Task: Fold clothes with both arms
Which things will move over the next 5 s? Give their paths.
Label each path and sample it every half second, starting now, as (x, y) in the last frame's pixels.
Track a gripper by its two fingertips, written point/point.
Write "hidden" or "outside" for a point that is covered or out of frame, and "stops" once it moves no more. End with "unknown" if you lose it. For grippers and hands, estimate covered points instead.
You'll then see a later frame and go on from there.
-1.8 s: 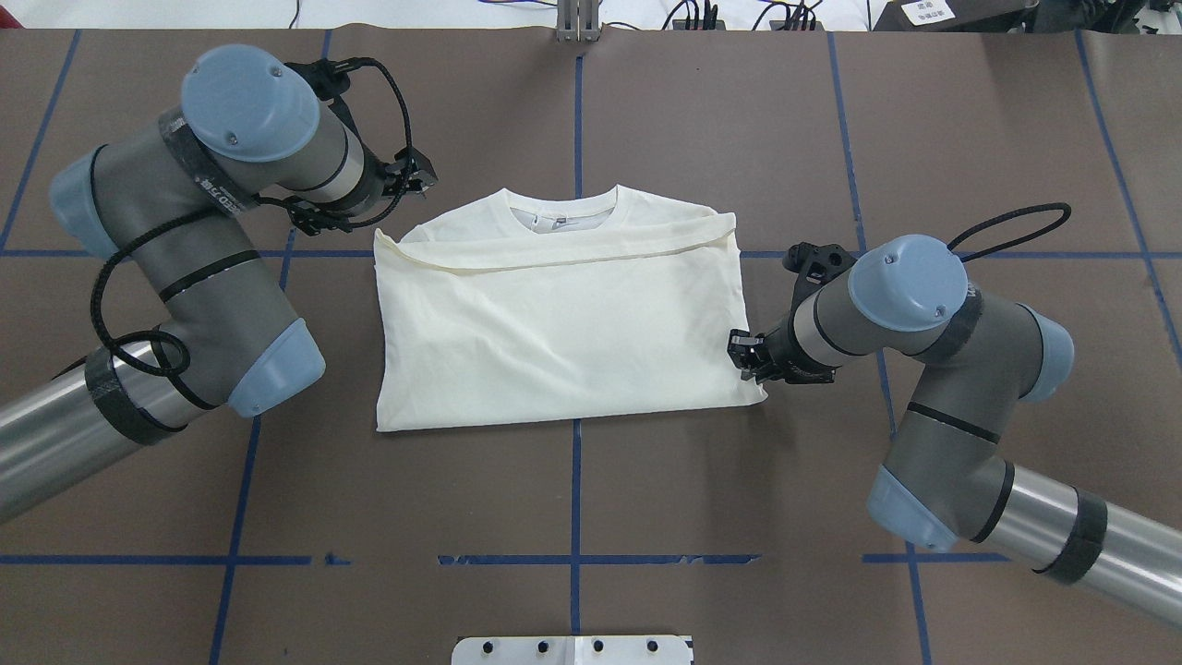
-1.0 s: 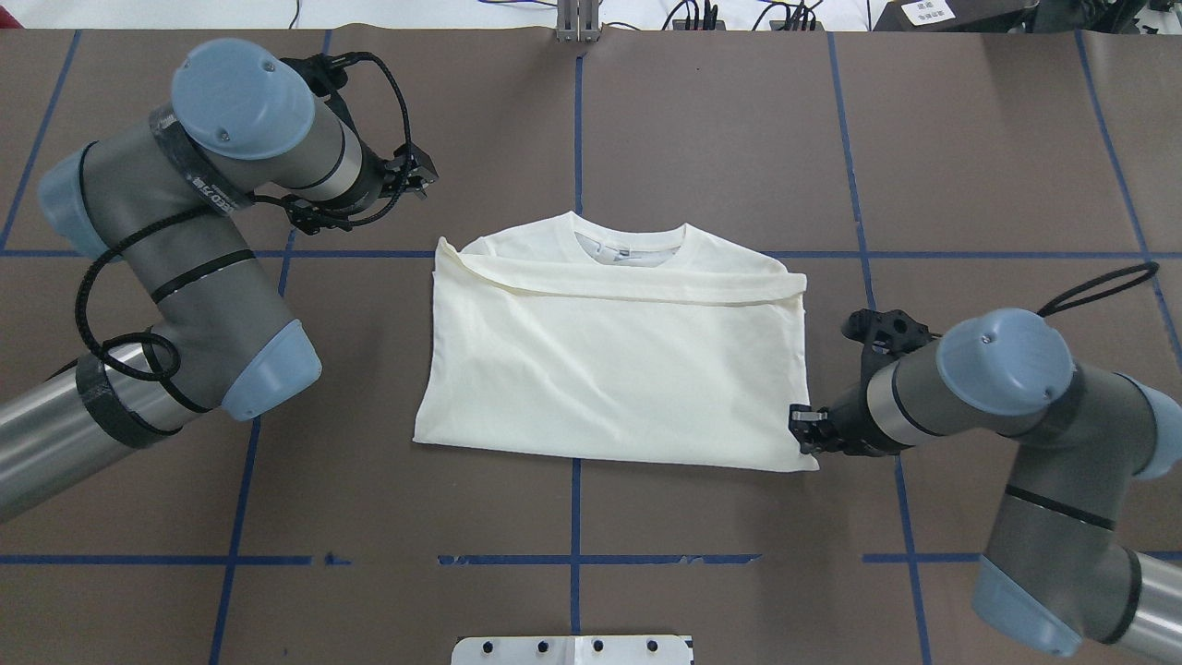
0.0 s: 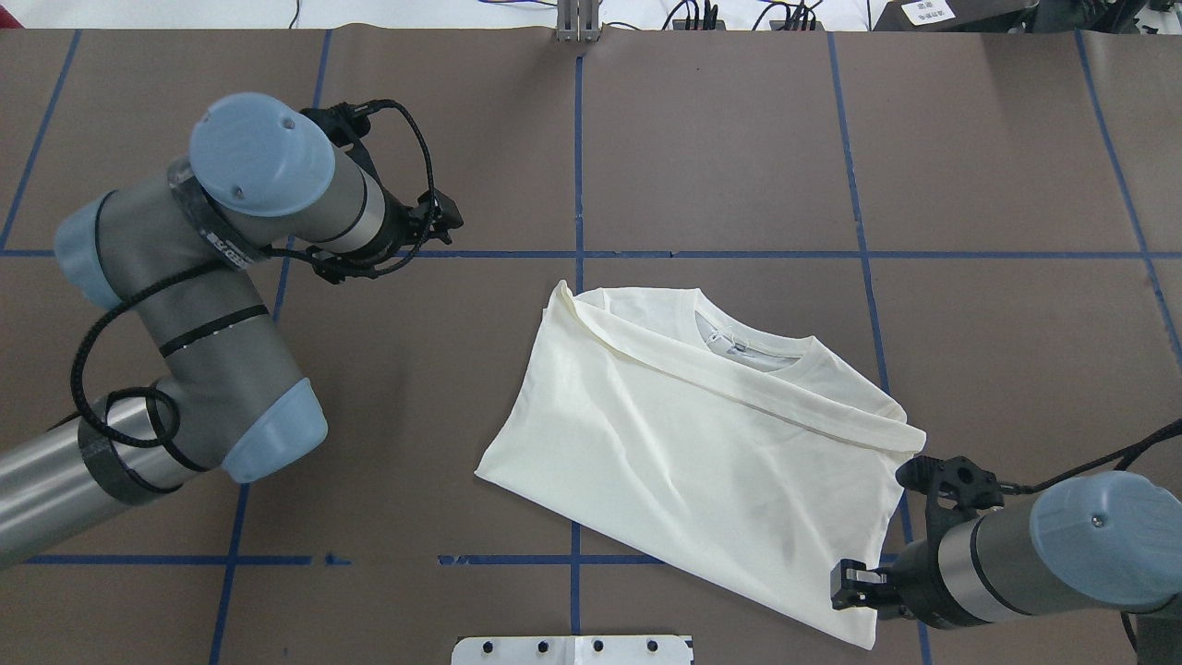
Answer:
cream white T-shirt: (709, 449) (709, 449) (709, 449) (709, 449) (709, 449) (709, 449) (683, 436) (646, 419) (618, 392) (598, 355) (589, 339)
robot's left gripper: (376, 268)/(444, 237) (445, 422)/(508, 384) (472, 494)/(531, 457) (466, 480)/(521, 446) (467, 477)/(514, 447) (479, 470)/(504, 455) (489, 456)/(490, 456) (458, 373)/(459, 372) (442, 260)/(443, 259) (484, 177)/(485, 176) (492, 168)/(497, 164)
robot's right gripper: (838, 602)/(874, 610) (785, 489)/(857, 513) (784, 451)/(855, 478) (783, 447)/(853, 474) (783, 446)/(853, 473) (783, 446)/(853, 473) (785, 445)/(855, 472) (788, 442)/(859, 470) (792, 431)/(862, 460) stops

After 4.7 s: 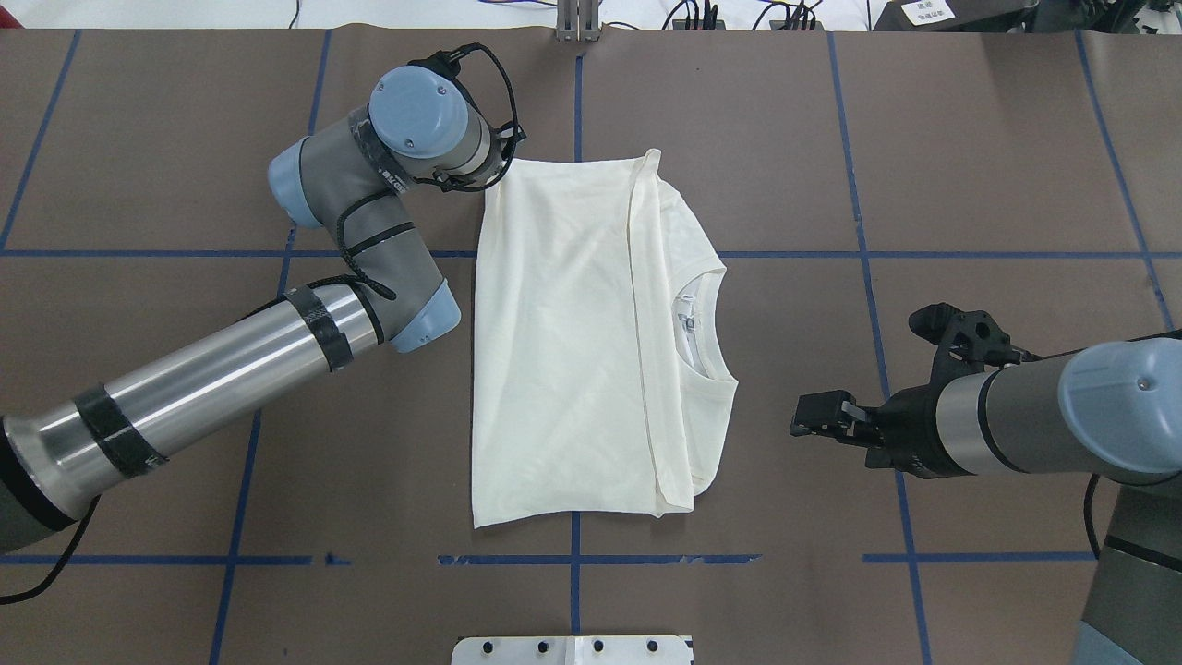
robot's left gripper: (493, 168)/(494, 167) (480, 167)/(503, 154) (436, 170)/(495, 145) (382, 190)/(452, 169) (369, 205)/(442, 184) (368, 224)/(440, 204) (366, 236)/(438, 216) (367, 239)/(439, 220) (367, 240)/(439, 220) (371, 245)/(443, 226) (376, 251)/(447, 231)
robot's right gripper: (794, 427)/(863, 456) (785, 424)/(853, 453) (744, 395)/(813, 423) (672, 393)/(744, 410) (634, 438)/(707, 441) (636, 473)/(708, 466) (645, 481)/(715, 468) (651, 483)/(721, 469) (655, 483)/(725, 469) (665, 475)/(735, 461) (685, 463)/(754, 449)

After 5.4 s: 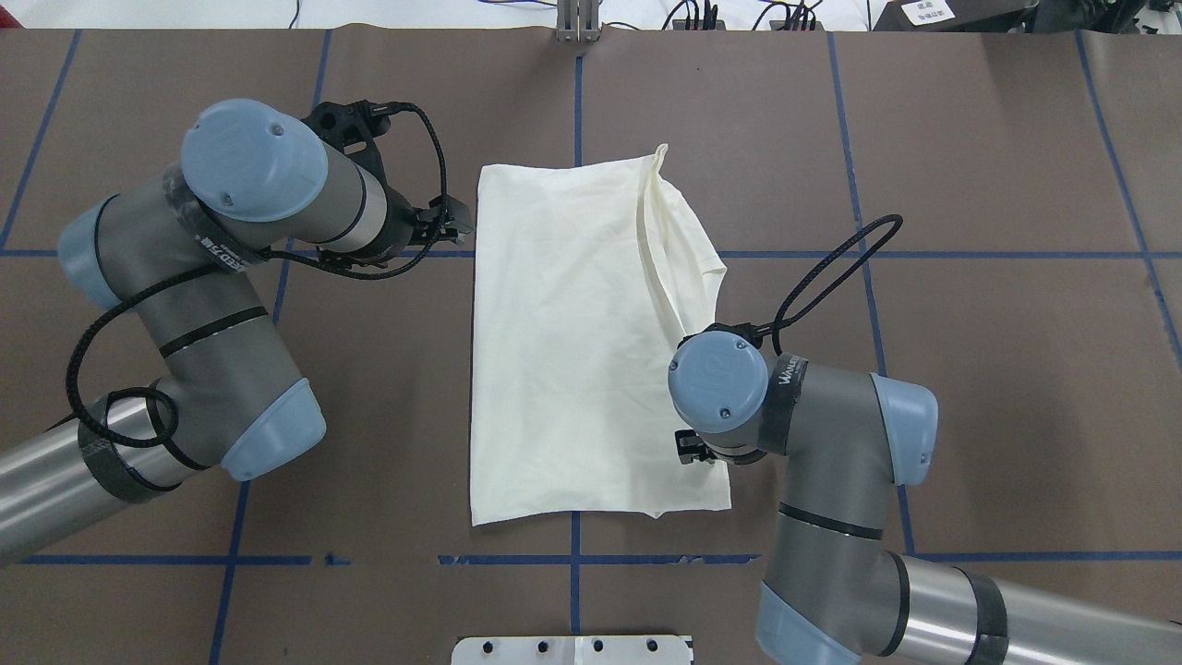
robot's left gripper: (386, 257)/(457, 237) (388, 259)/(459, 239) (418, 330)/(485, 303) (460, 466)/(518, 427) (458, 518)/(513, 478) (461, 521)/(509, 486) (476, 523)/(502, 505) (485, 519)/(487, 517) stops
robot's right gripper: (715, 457)/(785, 444) (723, 451)/(795, 436) (666, 420)/(741, 407) (659, 401)/(737, 394) (657, 399)/(736, 393) (658, 398)/(737, 392) (659, 398)/(738, 392) (660, 402)/(740, 399) (647, 441)/(724, 455) (652, 462)/(723, 479) (665, 466)/(734, 483)

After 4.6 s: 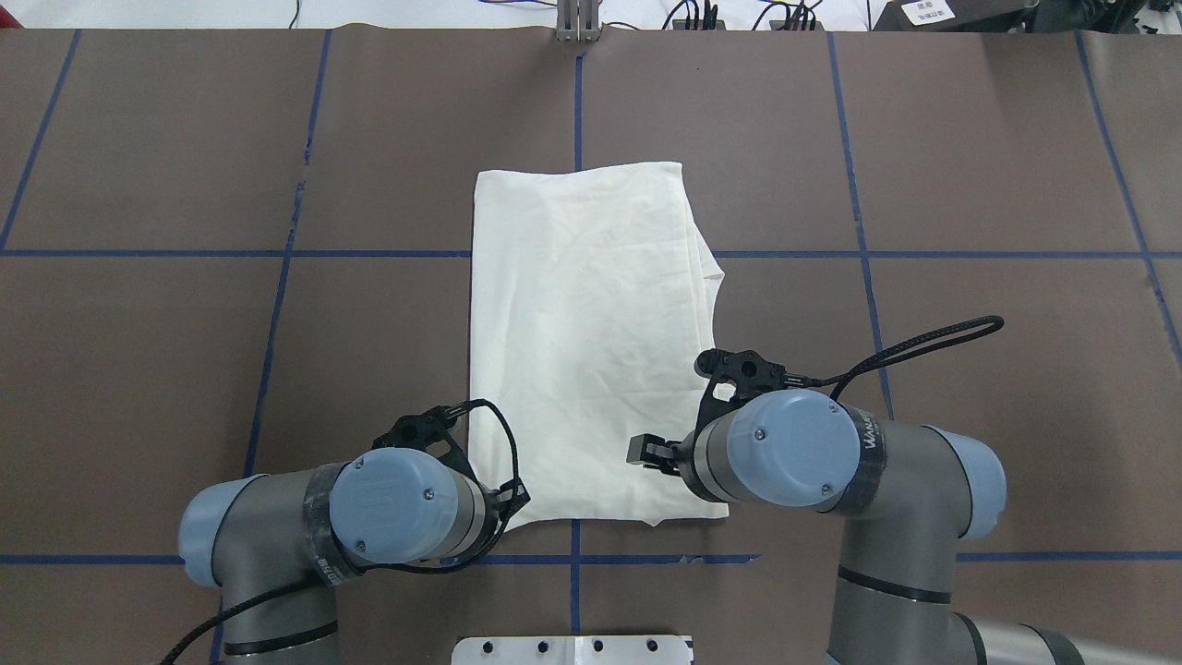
cream white T-shirt: (591, 347) (591, 347) (591, 347) (592, 348) (594, 351) (595, 353) (584, 390) (573, 421) (569, 406) (570, 379) (570, 352)
robot's left gripper: (490, 521)/(493, 520) (493, 522)/(496, 520) (493, 521)/(496, 520) (494, 521)/(496, 520) (494, 521)/(497, 520) (494, 522)/(497, 521) (501, 567)/(504, 566) (499, 619)/(502, 617) (491, 545)/(495, 543) (456, 399)/(460, 398) (457, 319)/(460, 318)
robot's right gripper: (654, 463)/(725, 480) (666, 467)/(735, 483) (667, 469)/(734, 484) (680, 473)/(716, 482) (690, 477)/(698, 479) (685, 476)/(689, 477) (682, 490)/(686, 491) (684, 525)/(688, 526) (661, 460)/(665, 462) (652, 376)/(656, 377) (623, 329)/(627, 331)

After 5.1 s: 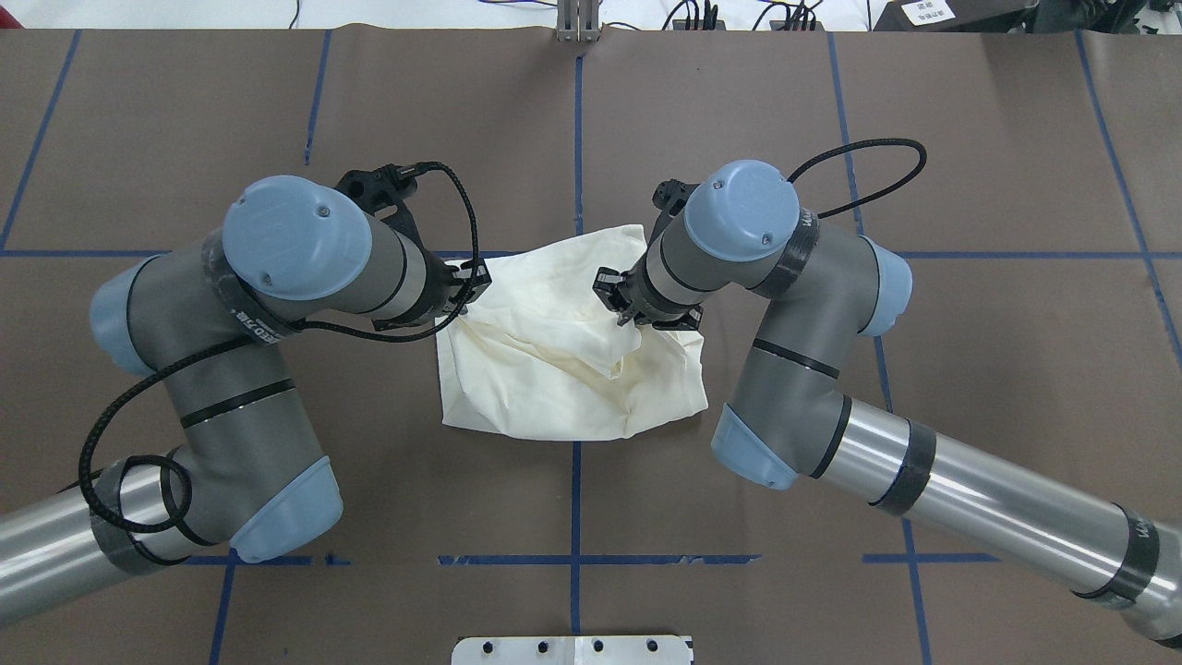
robot's left gripper: (457, 308)/(460, 306) (455, 278)/(458, 277) (450, 253)/(454, 251) (393, 209)/(447, 189) (366, 203)/(432, 183) (354, 206)/(421, 186) (351, 208)/(418, 187) (352, 208)/(419, 186) (355, 210)/(422, 187) (403, 272)/(468, 248) (448, 319)/(506, 297)
robot's right gripper: (623, 321)/(627, 322) (634, 291)/(638, 293) (622, 270)/(646, 281) (619, 225)/(679, 253) (587, 285)/(654, 308) (565, 350)/(634, 358) (573, 340)/(639, 340) (591, 295)/(656, 291) (607, 236)/(670, 231) (613, 180)/(679, 180) (652, 151)/(720, 156)

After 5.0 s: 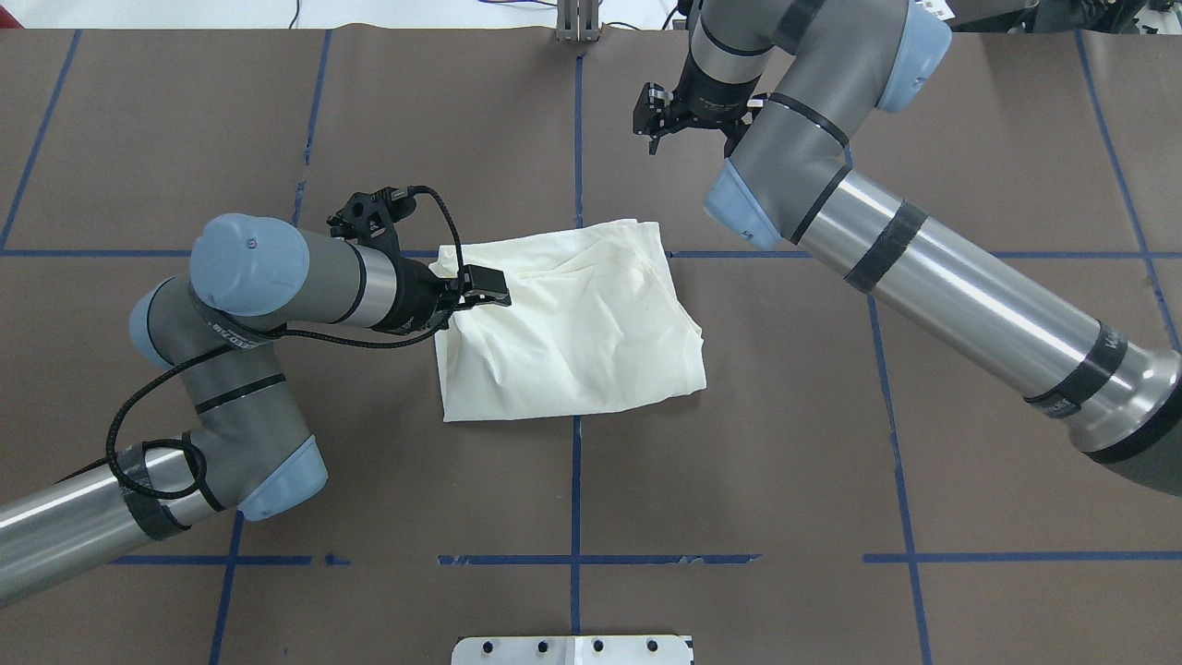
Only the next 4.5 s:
cream white T-shirt: (567, 327) (567, 327) (567, 327) (570, 337) (565, 353) (556, 369) stops
robot's left gripper: (448, 319)/(506, 297) (453, 324)/(509, 303) (470, 349)/(526, 331) (490, 397)/(548, 383) (493, 456)/(552, 445) (493, 491)/(553, 483) (436, 467)/(497, 459) (303, 321)/(369, 324) (97, 189)/(169, 210) outside
robot's right gripper: (653, 151)/(721, 156) (668, 146)/(737, 152) (672, 143)/(741, 149) (680, 139)/(749, 144) (688, 132)/(757, 137) (689, 130)/(758, 136) (708, 143)/(776, 148) (813, 176)/(883, 176) (1007, 201)/(1077, 188) outside

